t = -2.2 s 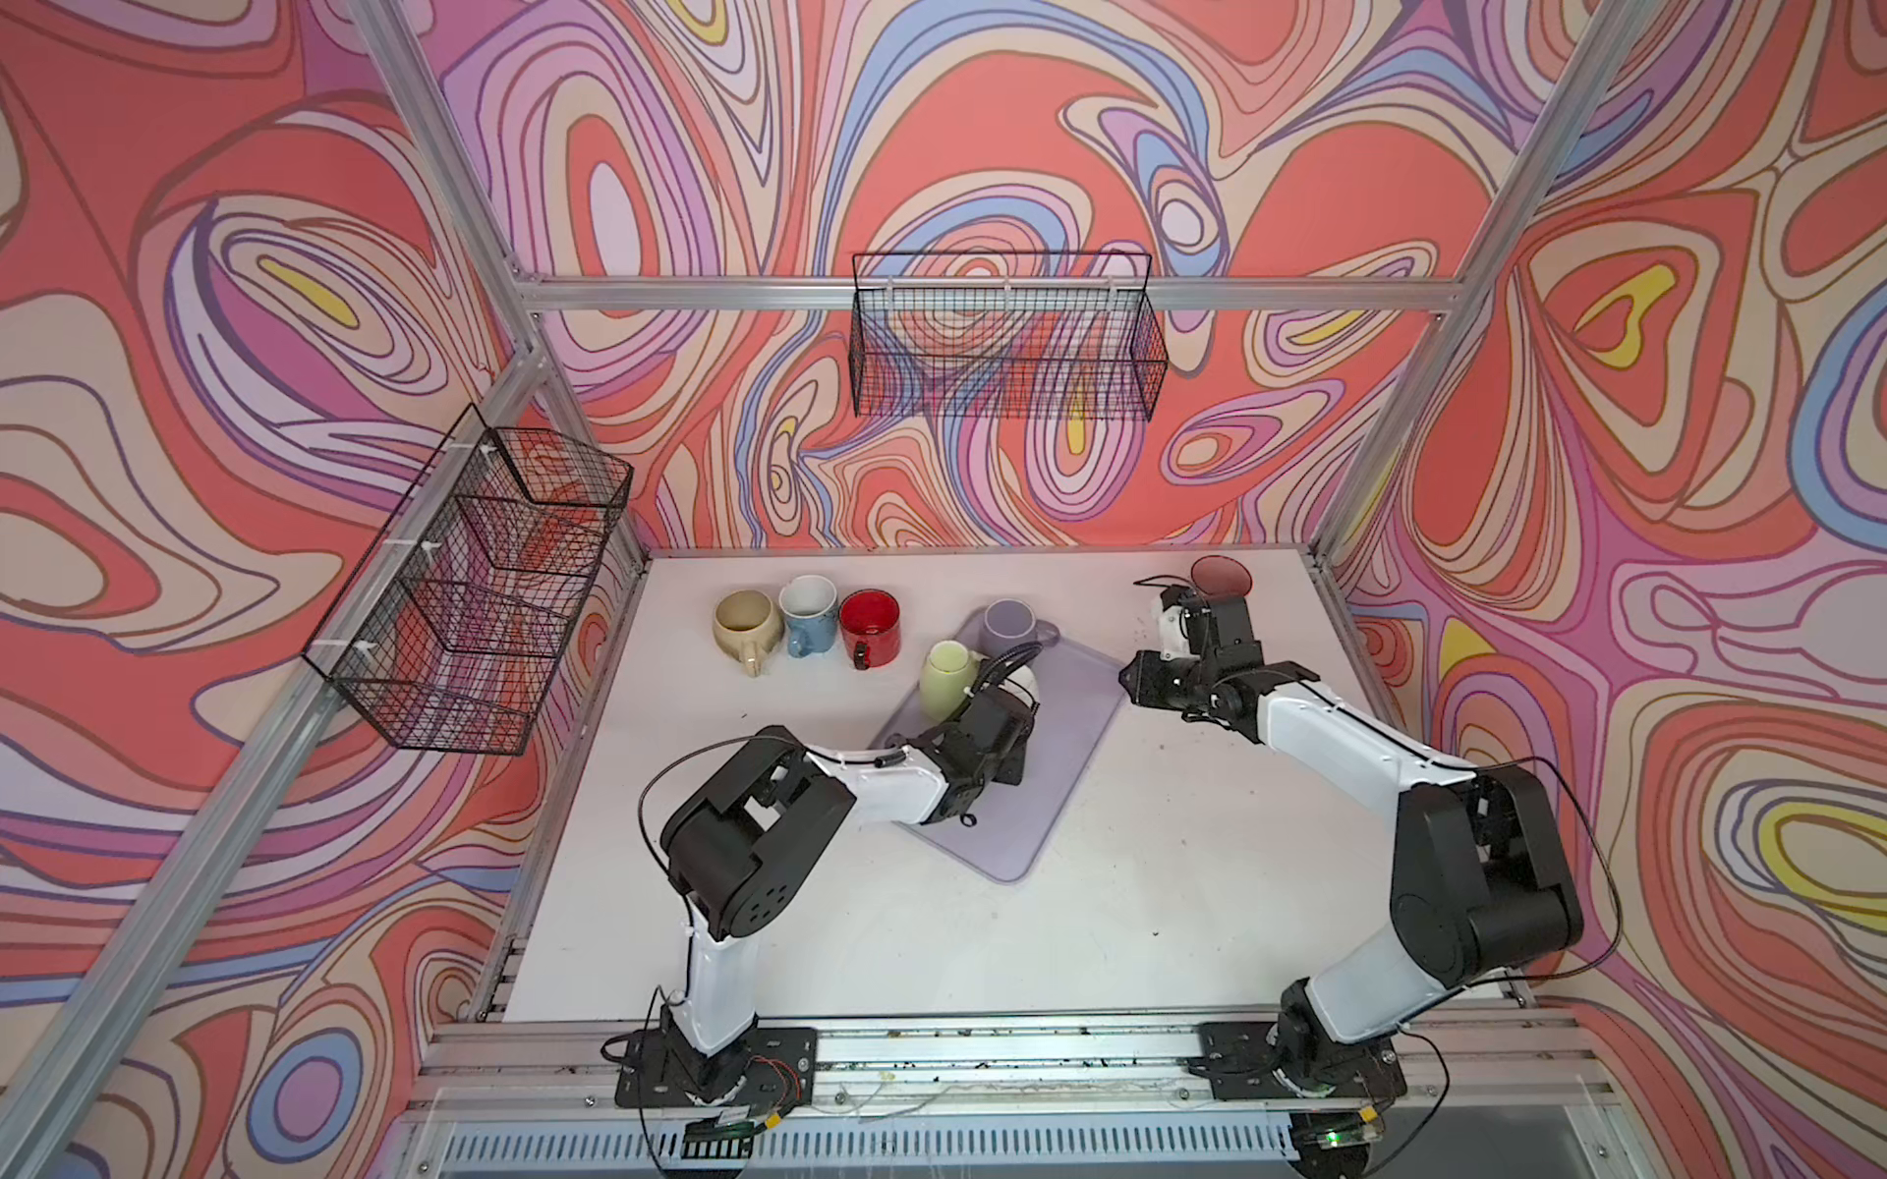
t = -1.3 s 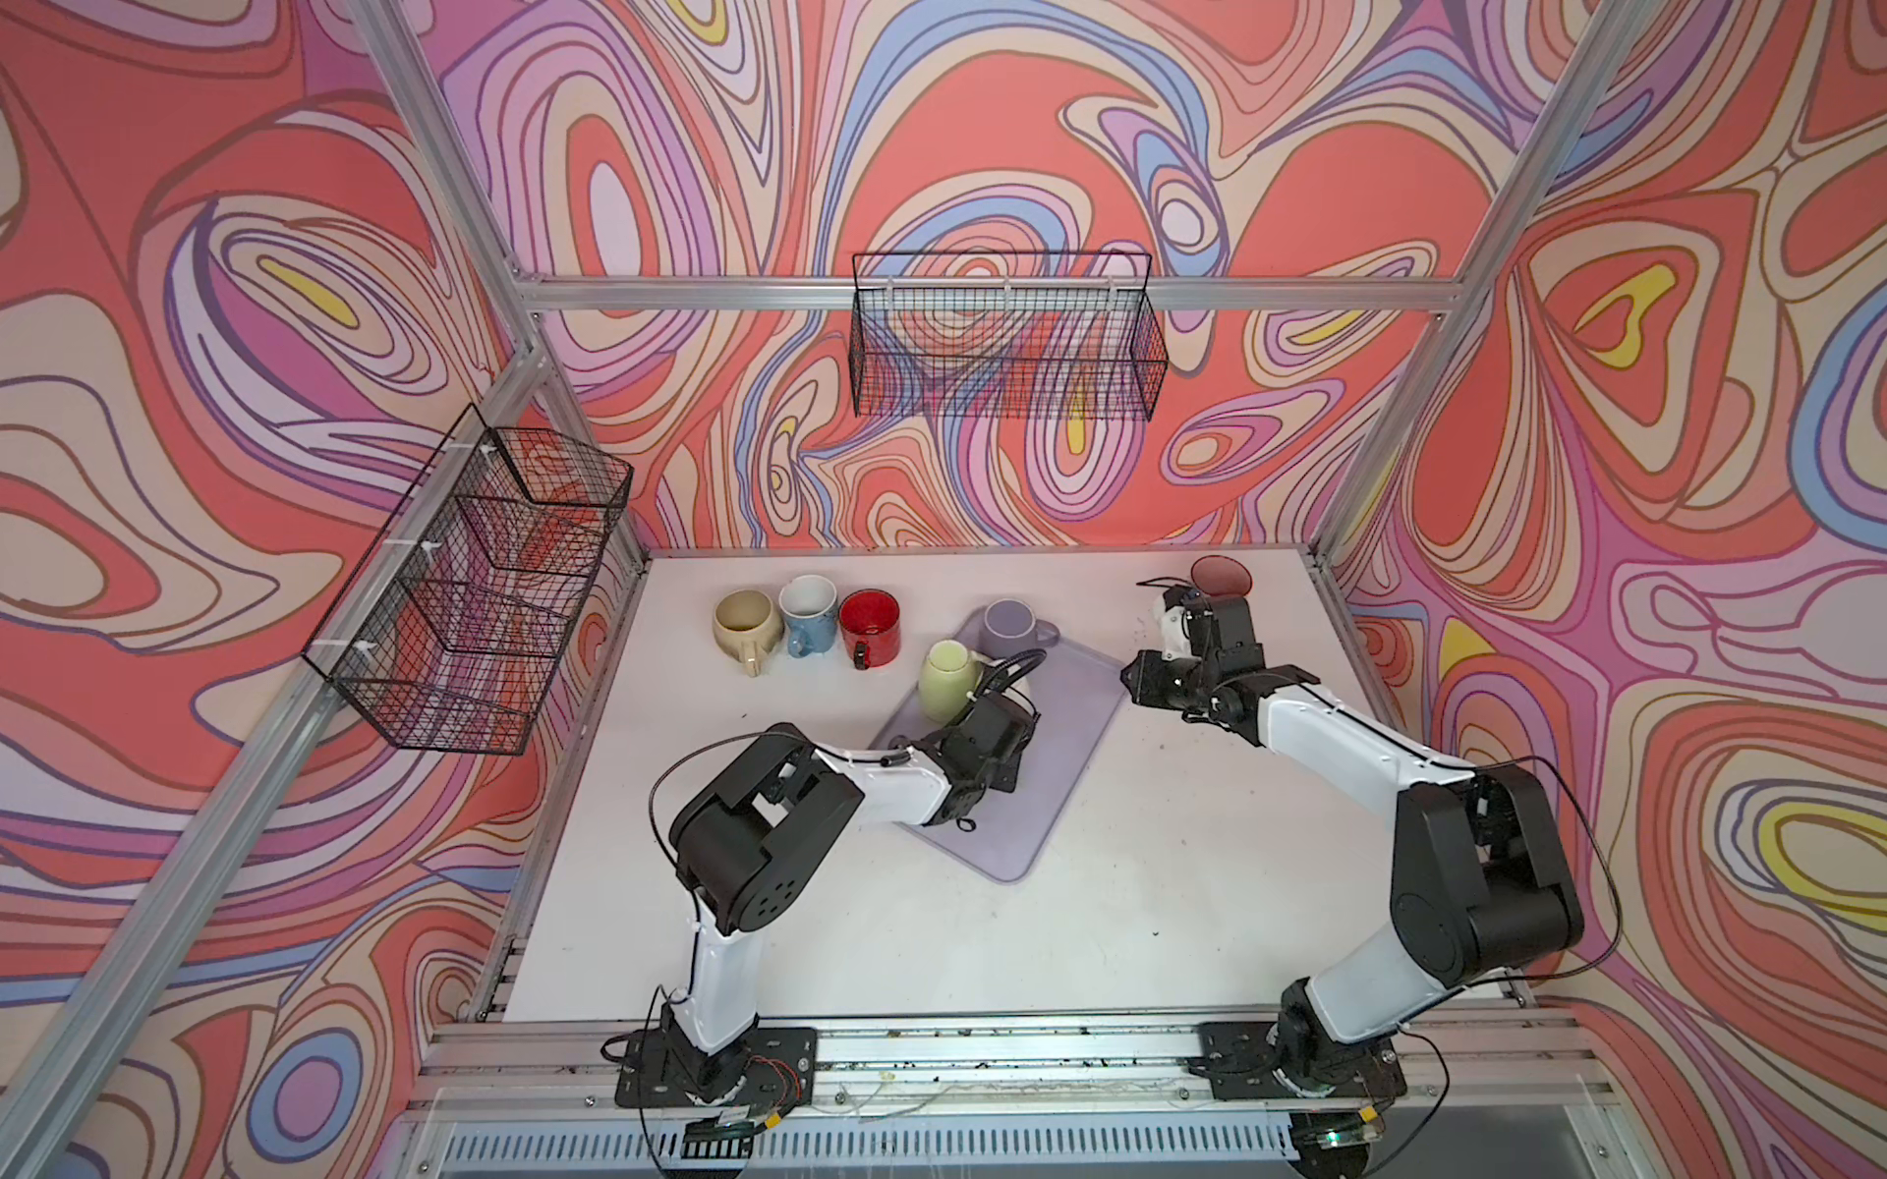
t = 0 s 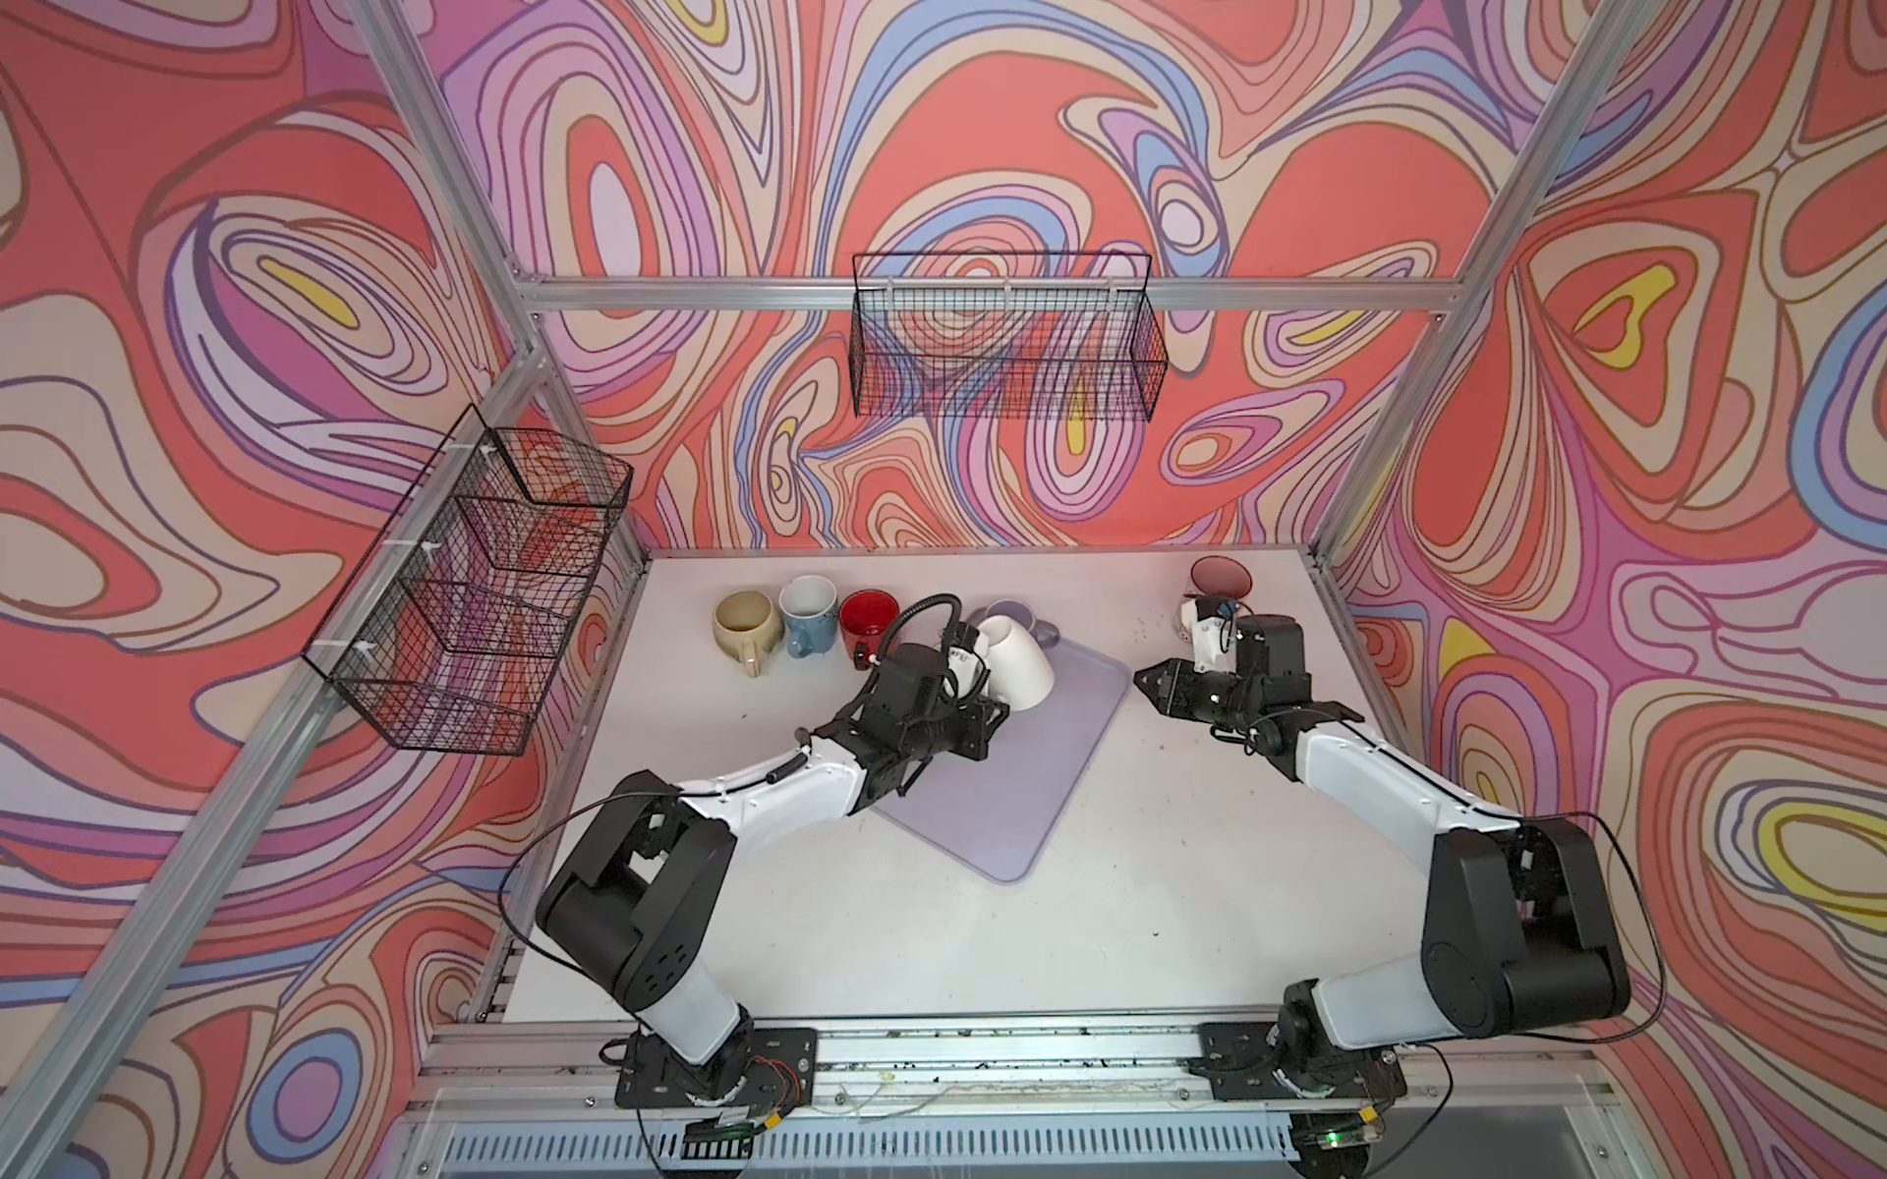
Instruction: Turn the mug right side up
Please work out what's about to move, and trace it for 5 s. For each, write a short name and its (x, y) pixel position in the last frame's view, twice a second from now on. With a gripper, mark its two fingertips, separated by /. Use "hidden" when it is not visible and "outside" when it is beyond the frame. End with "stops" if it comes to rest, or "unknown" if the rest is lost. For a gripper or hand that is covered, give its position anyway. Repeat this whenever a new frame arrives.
white mug: (1011, 663) (1006, 636) (1015, 621) (1020, 610) (1026, 606) (1031, 600) (1029, 589) (1023, 598) (1014, 625) (1030, 641) (1046, 657)
robot's left gripper: (1001, 708)/(1008, 710) (994, 682)/(1000, 684) (1006, 668)/(1011, 670) (1015, 658)/(1020, 660) (1022, 662)/(1027, 664) (1030, 656)/(1035, 657) (1033, 647)/(1038, 649) (1028, 654)/(1033, 654) (1018, 676)/(1031, 677) (1008, 690)/(1031, 692) (995, 695)/(1024, 698)
robot's right gripper: (1135, 677)/(1144, 678) (1105, 669)/(1118, 668) (1099, 654)/(1108, 648) (1073, 653)/(1074, 646) (1047, 637)/(1042, 629) (1039, 626)/(1032, 616) (1034, 612)/(1033, 609) (1028, 615)/(1026, 613) (1019, 625)/(1018, 625) (1039, 638)/(1039, 638) (1058, 657)/(1058, 657)

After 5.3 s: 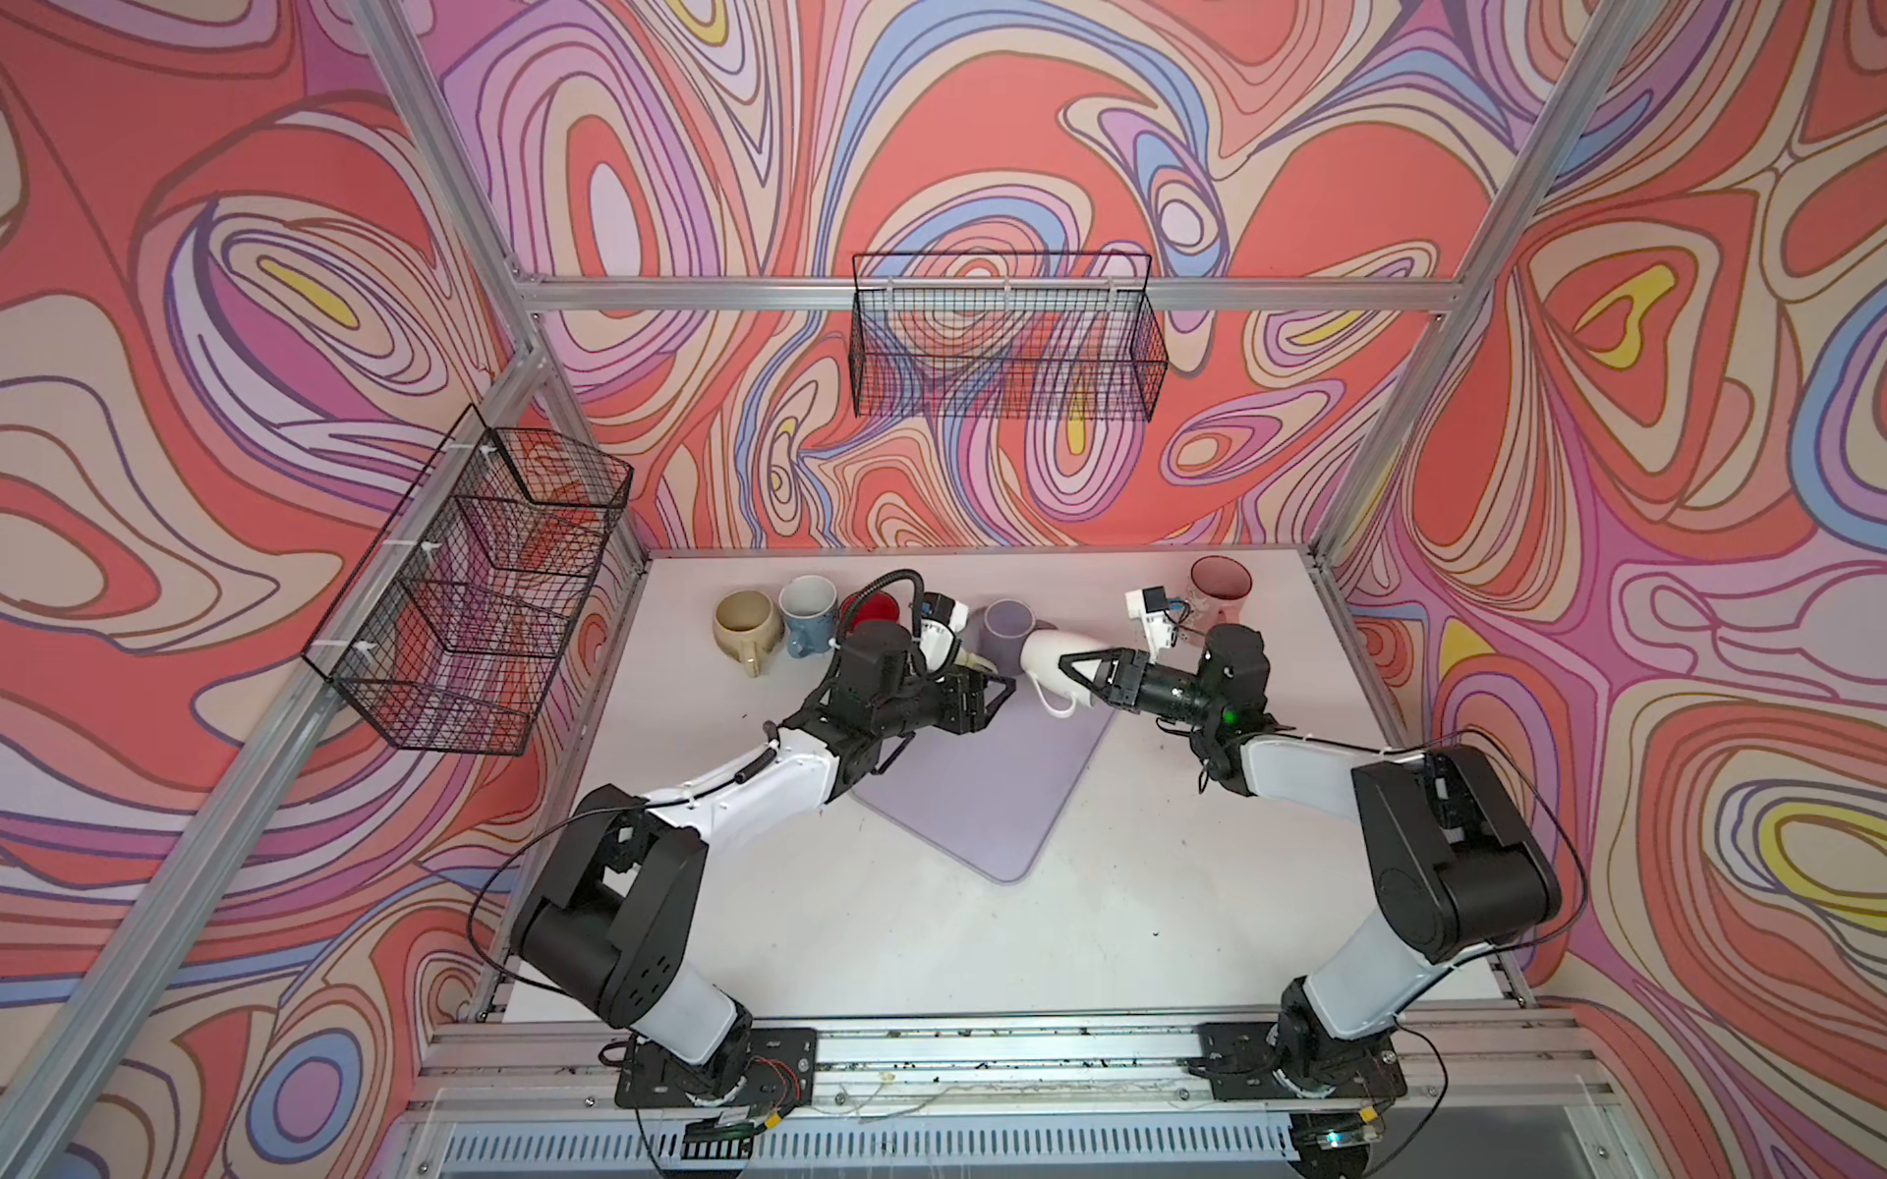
white mug: (1056, 666) (1127, 674) (1221, 688) (1277, 668) (1300, 637) (1286, 628) stops
robot's left gripper: (981, 676)/(1014, 684) (923, 658)/(964, 676) (899, 687)/(938, 711) (900, 688)/(939, 715) (907, 694)/(945, 722) (914, 695)/(952, 723) (915, 694)/(952, 721) (914, 695)/(952, 722) (914, 695)/(952, 722) (914, 693)/(952, 718) (920, 711)/(943, 720)
robot's right gripper: (1062, 660)/(1062, 660) (1108, 675)/(1110, 675) (1187, 694)/(1189, 694) (1244, 680)/(1247, 680) (1266, 648)/(1268, 648) (1262, 640)/(1264, 641) (1260, 639)/(1268, 640) (1260, 633)/(1276, 636) (1267, 608)/(1289, 611) (1288, 538)/(1310, 539) (1157, 607)/(1166, 607)

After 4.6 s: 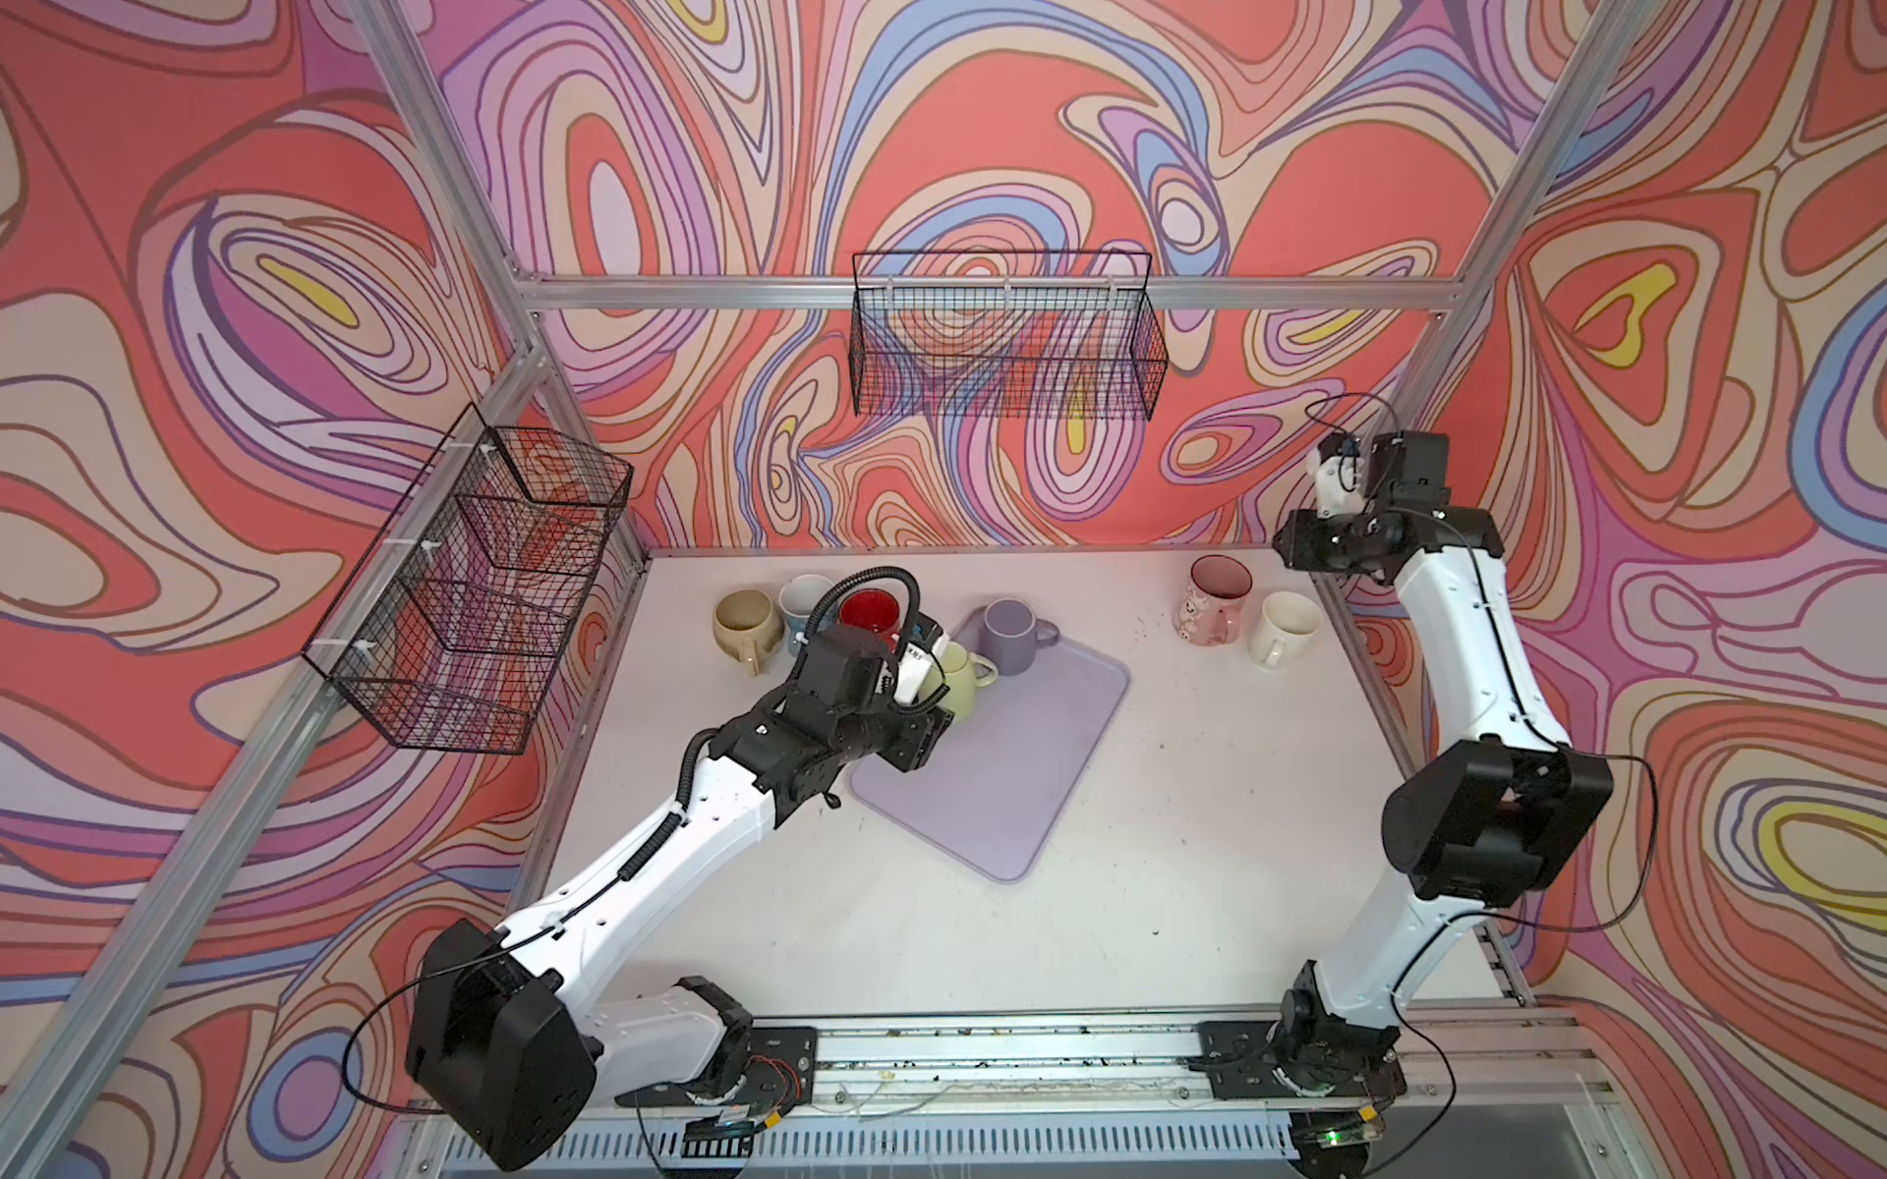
robot's right gripper: (1274, 543)/(1293, 544) (1131, 614)/(1138, 614) (993, 638)/(999, 636) (965, 632)/(970, 631) (972, 654)/(977, 653) (974, 686)/(979, 685) (963, 712)/(966, 711) (952, 723)/(954, 723) (1016, 668)/(1024, 668) (1063, 651)/(1078, 651) (1083, 660)/(1097, 660)

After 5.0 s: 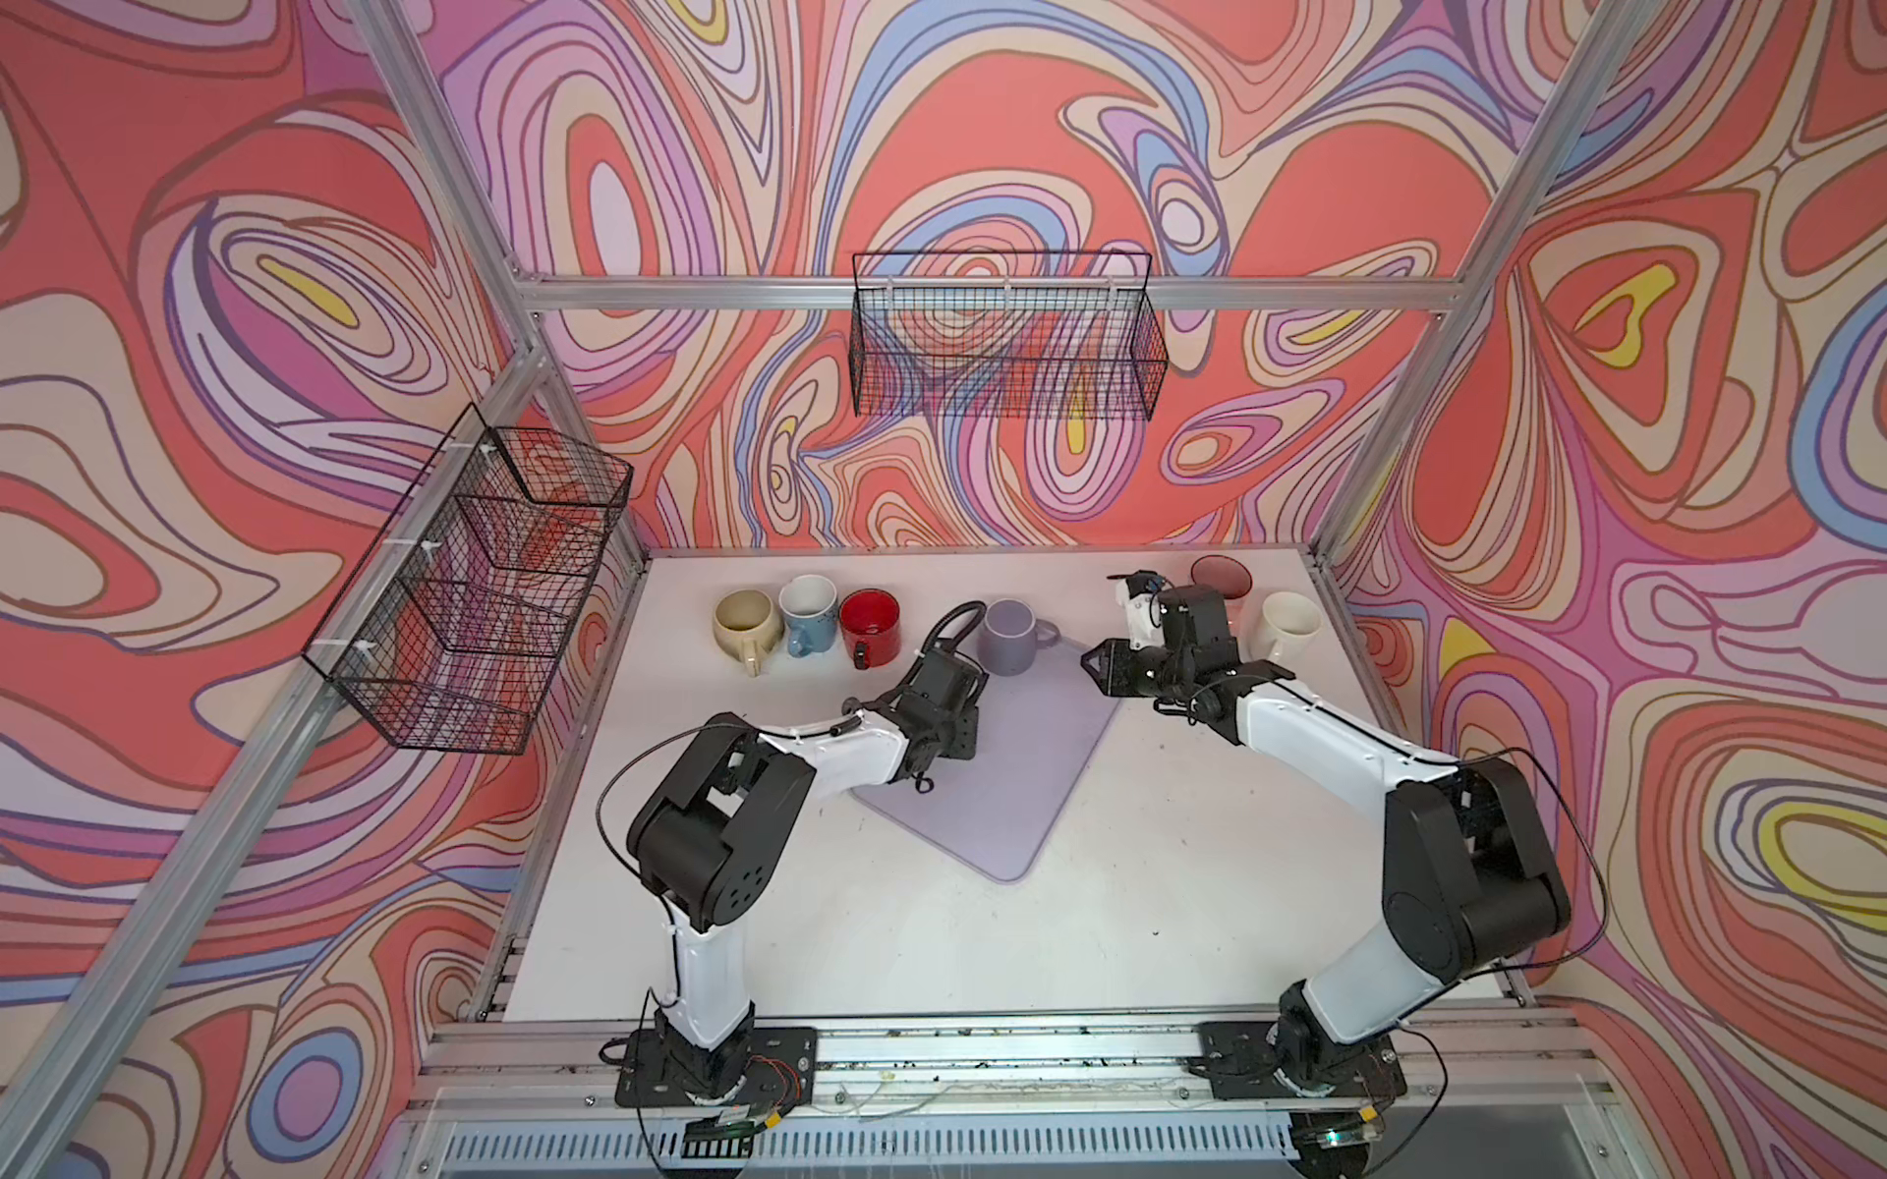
light green mug: hidden hidden hidden hidden hidden (968, 652) (975, 638) (982, 625) (988, 612) stops
robot's left gripper: (933, 721)/(969, 725) (934, 721)/(957, 724) (938, 724)/(948, 725) (939, 724)/(946, 726) (943, 725)/(951, 727) (953, 687)/(960, 689) (957, 680)/(964, 682) (974, 663)/(981, 665) (982, 655)/(988, 657) stops
robot's right gripper: (1083, 660)/(1097, 660) (1088, 658)/(1102, 659) (1089, 656)/(1102, 656) (1092, 660)/(1105, 661) (1101, 663)/(1114, 664) (1103, 662)/(1113, 664) (1085, 659)/(1093, 659) (1054, 655)/(1054, 650) (1019, 651)/(1017, 644) (998, 640)/(995, 634) (1001, 631)/(1000, 629)

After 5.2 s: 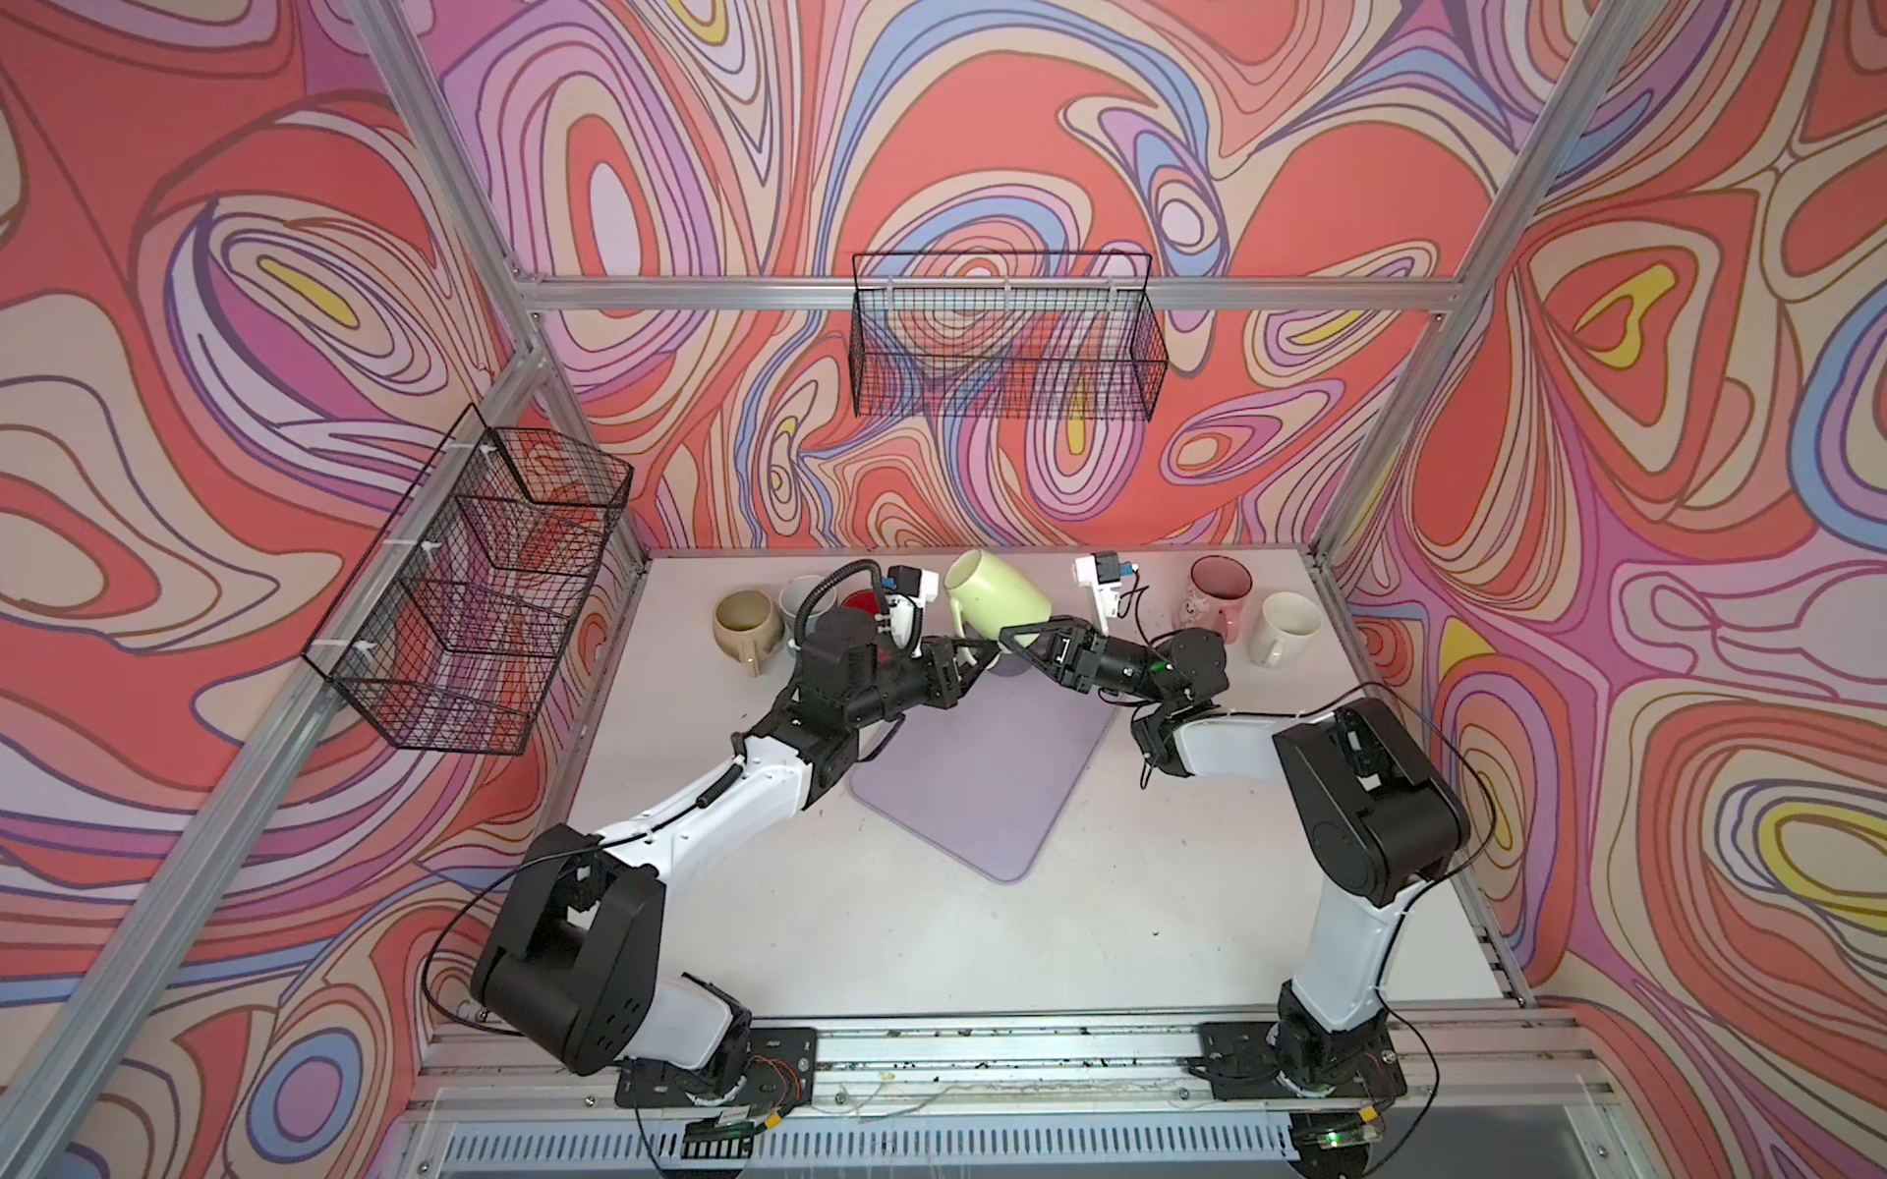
light green mug: (997, 598) (988, 616) (985, 640) (1000, 651) (1042, 660) (1085, 669) (1210, 669) (1256, 668) stops
robot's left gripper: (989, 647)/(995, 648) (981, 661)/(993, 660) (965, 679)/(988, 676) (932, 669)/(959, 668) (893, 623)/(927, 627) (878, 640)/(913, 651) stops
robot's right gripper: (1001, 632)/(1000, 629) (993, 637)/(992, 636) (989, 644)/(989, 644) (998, 649)/(999, 649) (1012, 657)/(1014, 657) (1066, 663)/(1068, 663) (1192, 667)/(1194, 668) (1228, 666)/(1230, 666) stops

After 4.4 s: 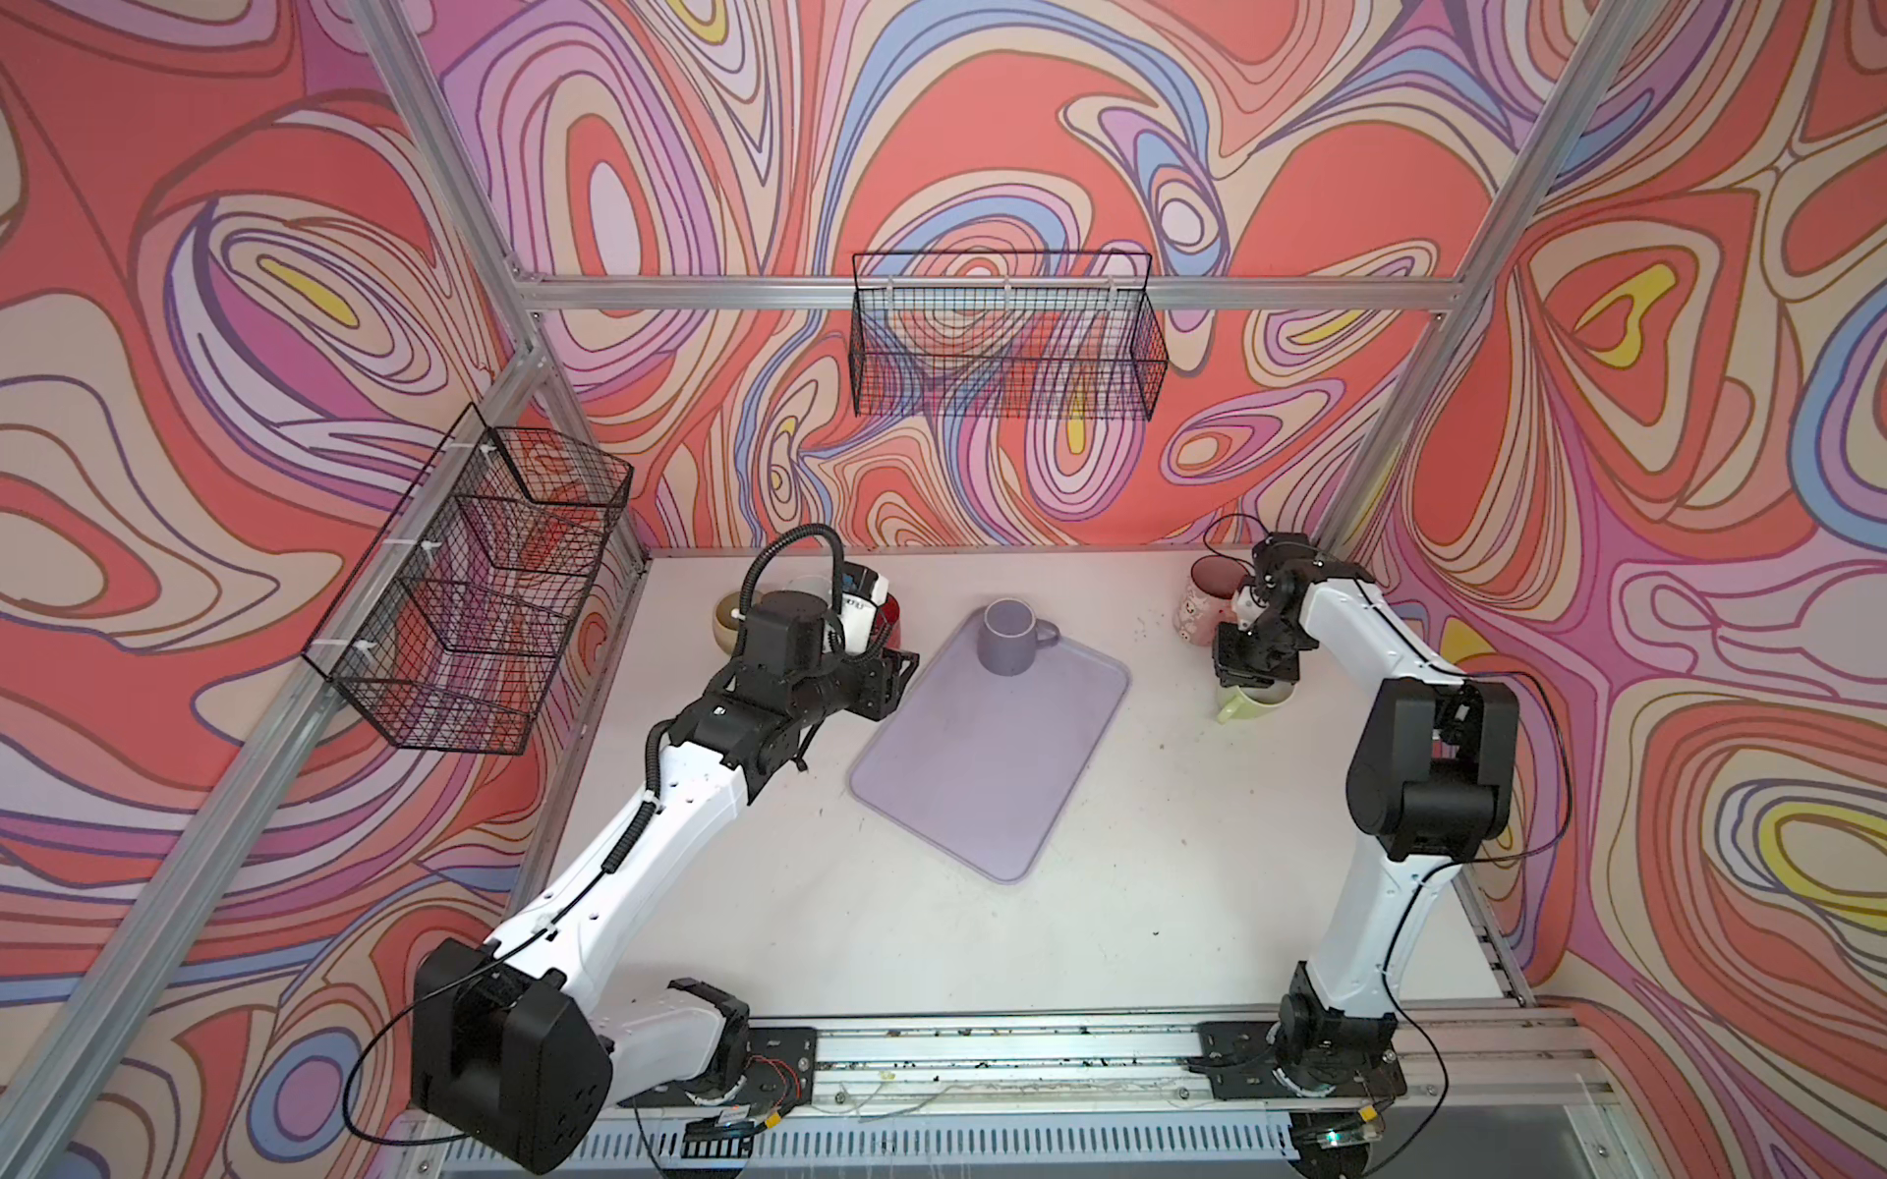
robot's right gripper: (1226, 682)/(1228, 683) (1226, 680)/(1228, 680) (1220, 673)/(1235, 676) (1221, 663)/(1239, 666) (1229, 621)/(1254, 624) (1119, 600)/(1146, 595) (1081, 598)/(1102, 599) (1046, 602)/(1064, 603) (1037, 641)/(1054, 640) (1043, 629)/(1066, 624) (1028, 668)/(1054, 656)

